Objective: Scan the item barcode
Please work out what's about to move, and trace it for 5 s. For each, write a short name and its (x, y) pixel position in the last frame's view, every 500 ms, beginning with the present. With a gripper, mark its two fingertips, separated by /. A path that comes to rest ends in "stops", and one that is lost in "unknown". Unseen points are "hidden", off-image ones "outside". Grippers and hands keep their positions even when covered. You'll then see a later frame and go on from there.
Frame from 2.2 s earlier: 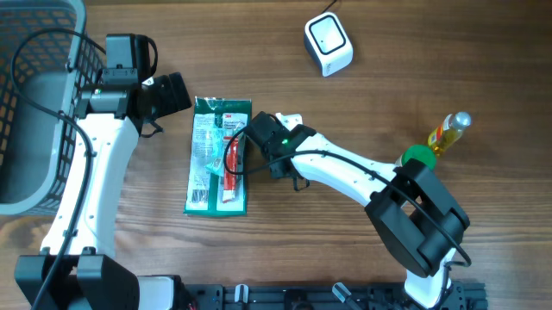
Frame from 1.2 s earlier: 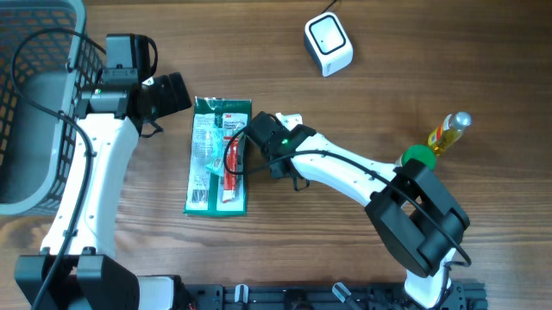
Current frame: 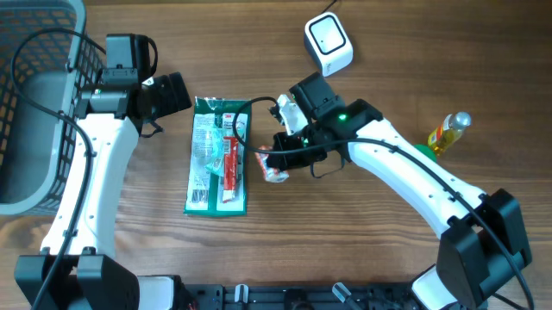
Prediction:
small red and white box: (273, 164) (275, 157) (279, 154) (283, 160) (279, 161) (275, 162) (274, 163) hidden hidden hidden (287, 136)
robot's right gripper: (269, 163)/(270, 163) (267, 150)/(268, 150) (281, 153)/(281, 153) (285, 157)/(286, 157) (286, 158)/(289, 159) (285, 158)/(289, 159) (259, 173)/(264, 173) (247, 164)/(262, 159) (255, 162)/(271, 157) (264, 162)/(268, 161) (282, 136)/(283, 136)

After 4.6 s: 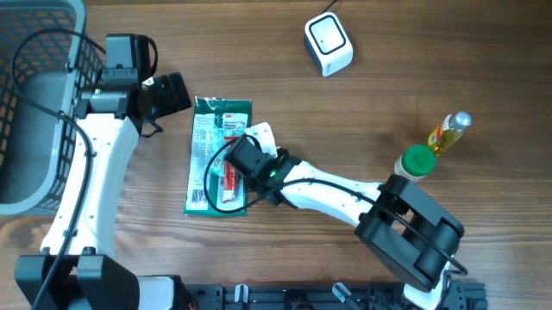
small red and white box: hidden (287, 136) (280, 147) (281, 157) (283, 164) stops
robot's right gripper: (266, 161)/(267, 161) (285, 132)/(286, 132) (285, 145)/(286, 145) (290, 158)/(290, 158) (286, 161)/(288, 162) (282, 156)/(288, 159) (297, 148)/(307, 153) (307, 126)/(330, 132) (289, 141)/(320, 139) (270, 163)/(309, 157) (284, 167)/(292, 166)

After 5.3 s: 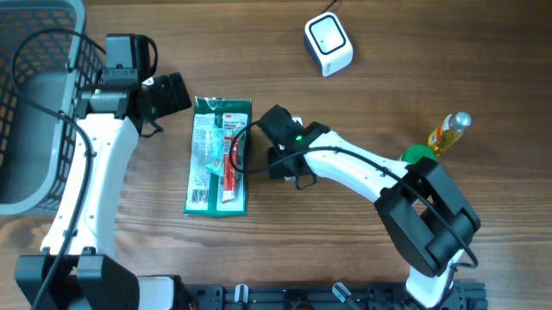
long red stick sachet: (230, 169) (230, 169) (230, 169) (230, 169) hidden hidden hidden hidden hidden (244, 154) (282, 137)
robot's right gripper: (276, 167)/(297, 164) (274, 157)/(301, 152) (246, 132)/(286, 124) (240, 164)/(258, 162) (224, 184)/(243, 182) (223, 199)/(237, 196) (227, 194)/(238, 192) (227, 194)/(236, 192) (230, 193)/(232, 193) (240, 173)/(241, 172) (296, 160)/(296, 160)

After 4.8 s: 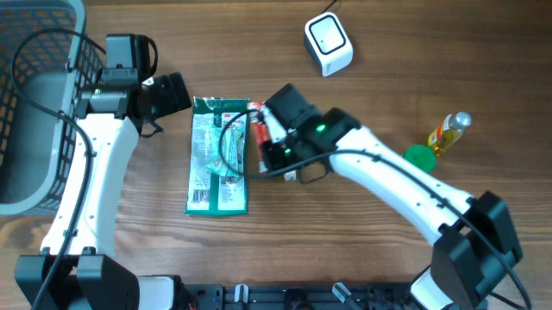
long red stick sachet: (261, 139) (301, 137) (297, 145) (305, 140) (314, 138) (324, 146) (326, 149) (325, 148) stops
robot's right gripper: (271, 163)/(272, 163) (310, 157)/(311, 157) (302, 172)/(303, 171) (309, 163)/(310, 162) (328, 155)/(329, 155) (334, 165)/(335, 165) (328, 159)/(343, 153) (343, 154)/(355, 154) (337, 165)/(353, 164) (337, 166)/(350, 165) (335, 160)/(347, 159)

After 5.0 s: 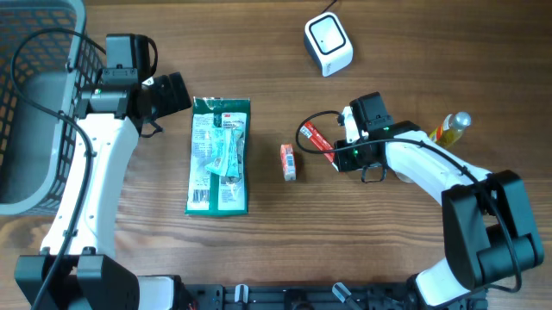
long red stick sachet: (322, 146) (324, 145) (322, 137) (306, 148) (293, 180) (292, 182) (290, 184) (290, 186) (291, 188) stops
robot's right gripper: (335, 160)/(347, 159) (336, 160)/(345, 159) (335, 157)/(336, 157) (326, 166)/(327, 165) (318, 201)/(318, 200) (315, 204)/(315, 204) (315, 205)/(315, 204) (315, 204)/(315, 204) (315, 204)/(315, 204) (318, 211)/(318, 210) (318, 208)/(318, 207)

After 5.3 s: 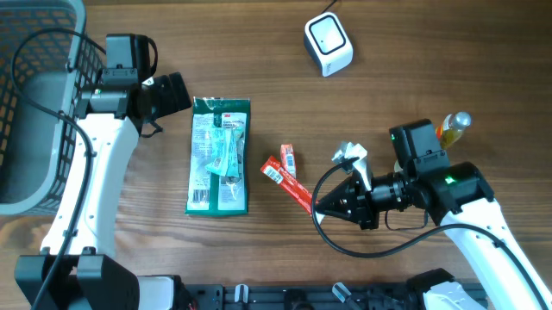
long red stick sachet: (292, 189) (295, 197) (292, 164) (297, 148) (301, 135) (314, 106) (330, 63) (334, 44) (339, 36) (345, 37) (339, 46)
robot's right gripper: (318, 207)/(318, 206) (321, 215)/(321, 215) (315, 184)/(315, 184) (318, 159)/(318, 159) (318, 159)/(319, 158) (325, 153)/(326, 153) (354, 76)/(355, 75) (359, 54)/(360, 54) (351, 47)/(352, 46) (355, 48)/(356, 47) (348, 60)/(348, 59)

